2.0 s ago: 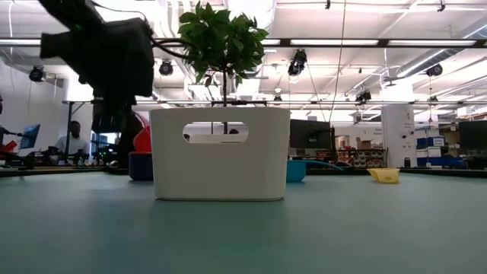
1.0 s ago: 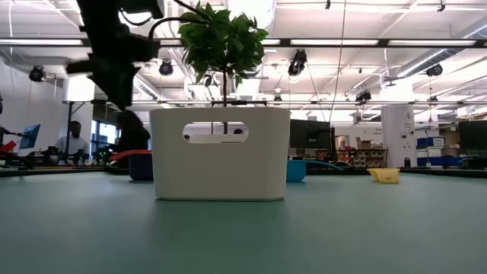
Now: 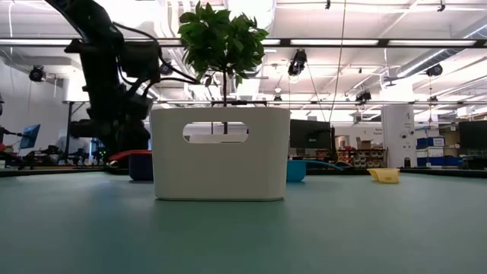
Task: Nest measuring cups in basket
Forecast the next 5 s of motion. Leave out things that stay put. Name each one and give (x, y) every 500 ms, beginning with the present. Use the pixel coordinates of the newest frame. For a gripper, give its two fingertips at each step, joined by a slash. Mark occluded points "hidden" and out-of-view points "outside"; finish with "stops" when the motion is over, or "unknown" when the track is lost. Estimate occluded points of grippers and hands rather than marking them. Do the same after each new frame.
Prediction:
robot's left gripper: (116, 153)/(116, 153) (132, 144)/(132, 144) (115, 145)/(115, 145) (124, 155)/(124, 155) (138, 145)/(138, 145) (129, 129)/(129, 129) (129, 144)/(129, 144) (132, 160)/(132, 160) (149, 152)/(149, 152) (163, 126)/(163, 126) (152, 143)/(152, 143)
robot's right gripper: outside outside outside outside outside outside (349, 34)/(349, 34) (352, 40)/(352, 40) (353, 39)/(353, 39) (348, 39)/(348, 39) (325, 20)/(324, 20)

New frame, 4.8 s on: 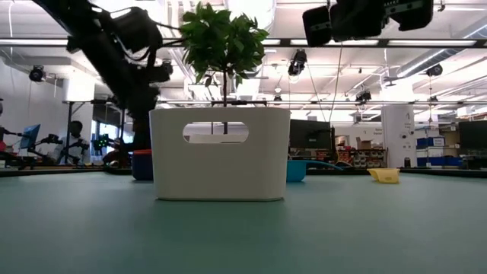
red measuring cup: (148, 161) (148, 161) (139, 161) (137, 160) (135, 160) stops
navy measuring cup: (149, 167) (149, 167) (141, 167) (138, 167) (136, 167) stops
robot's left gripper: (160, 135)/(160, 135) (154, 151)/(154, 151) (133, 155)/(133, 155) (141, 141)/(141, 141) (157, 146)/(157, 146) (159, 156)/(159, 156) (164, 149)/(164, 149) (170, 95)/(170, 95) (136, 110)/(136, 110) (131, 134)/(131, 134) (136, 142)/(136, 142)
robot's right gripper: (334, 29)/(334, 29) (320, 15)/(319, 15) (320, 16)/(320, 16) (322, 18)/(322, 18) (323, 19)/(323, 19) (323, 19)/(323, 19) (319, 19)/(319, 19) (259, 70)/(259, 70) (219, 98)/(219, 98) (196, 111)/(196, 111) (181, 126)/(181, 126)

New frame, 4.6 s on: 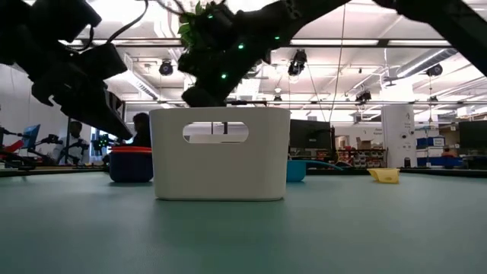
small leafy potted tree: (224, 85) (224, 85) (224, 85) (224, 85) (224, 85) (224, 85) (220, 84) (212, 82) (209, 81) stops
robot's left gripper: (130, 137)/(130, 137) (135, 145)/(135, 145) (150, 157)/(150, 157) (161, 164)/(161, 164) (164, 159)/(164, 159) (161, 164)/(161, 164) (160, 165)/(160, 165) (160, 162)/(160, 162) (161, 160)/(161, 160) (161, 143)/(161, 143) (160, 125)/(160, 125)
robot's right gripper: (194, 115)/(194, 115) (180, 127)/(180, 127) (179, 132)/(179, 132) (177, 137)/(177, 137) (175, 144)/(175, 144) (176, 136)/(176, 136) (170, 141)/(170, 141) (172, 142)/(172, 142) (179, 139)/(179, 139) (184, 131)/(184, 131) (199, 116)/(199, 116)

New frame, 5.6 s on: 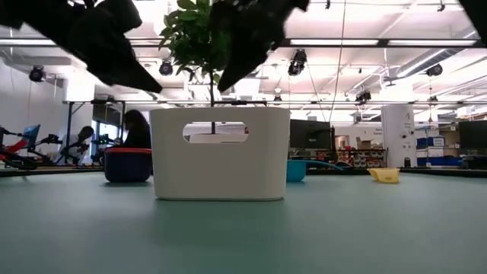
teal measuring cup: (301, 170) (301, 170) (301, 170) (301, 170) (301, 170) (301, 170) (300, 167) (295, 136) (274, 97) (228, 78) (177, 94)
robot's left gripper: (160, 89)/(160, 89) (133, 74)/(133, 74) (124, 75)/(124, 75) (122, 76)/(122, 76) (130, 74)/(130, 74) (132, 73)/(132, 73) (132, 73)/(132, 73) (134, 71)/(134, 71) (135, 58)/(135, 58) (131, 40)/(131, 40) (131, 42)/(131, 42)
robot's right gripper: (229, 83)/(229, 83) (287, 84)/(287, 84) (323, 104)/(323, 104) (318, 120)/(319, 120) (313, 137)/(315, 134) (313, 167)/(315, 161) (313, 163)/(315, 160) (317, 137)/(318, 136) (294, 83)/(296, 85) (246, 76)/(249, 78) (202, 94)/(205, 95)

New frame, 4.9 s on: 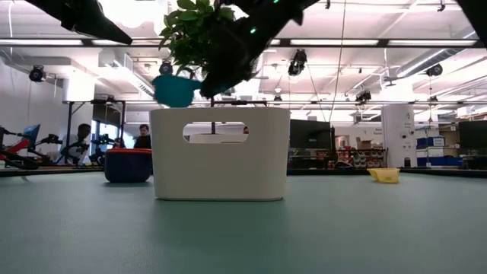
teal measuring cup: (184, 91) (148, 110) (142, 125) (142, 125) (140, 127) (140, 145) (137, 156) stops
robot's right gripper: (209, 90)/(212, 92) (174, 105)/(179, 105) (170, 119)/(176, 118) (168, 119)/(174, 119) (163, 123)/(170, 123) (163, 132)/(171, 130) (163, 125)/(172, 124) (176, 128)/(177, 127) (177, 140)/(177, 140) (174, 140)/(174, 140) (173, 135)/(173, 135)

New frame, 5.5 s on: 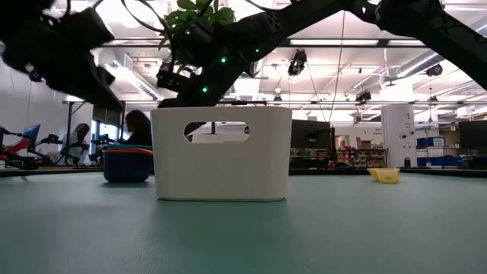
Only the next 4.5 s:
robot's left gripper: (122, 110)/(122, 110) (140, 151)/(140, 151) (145, 156)/(145, 156) (146, 153)/(146, 153) (148, 139)/(148, 139) (104, 81)/(104, 81) (18, 102)/(18, 102) outside outside outside
robot's right gripper: (176, 133)/(176, 133) (176, 138)/(176, 138) (173, 141)/(173, 141) (172, 141)/(172, 141) (177, 123)/(177, 123) (204, 79)/(204, 79) (246, 59)/(246, 59) (285, 39)/(285, 39) (306, 23)/(306, 23) (305, 25)/(305, 25)

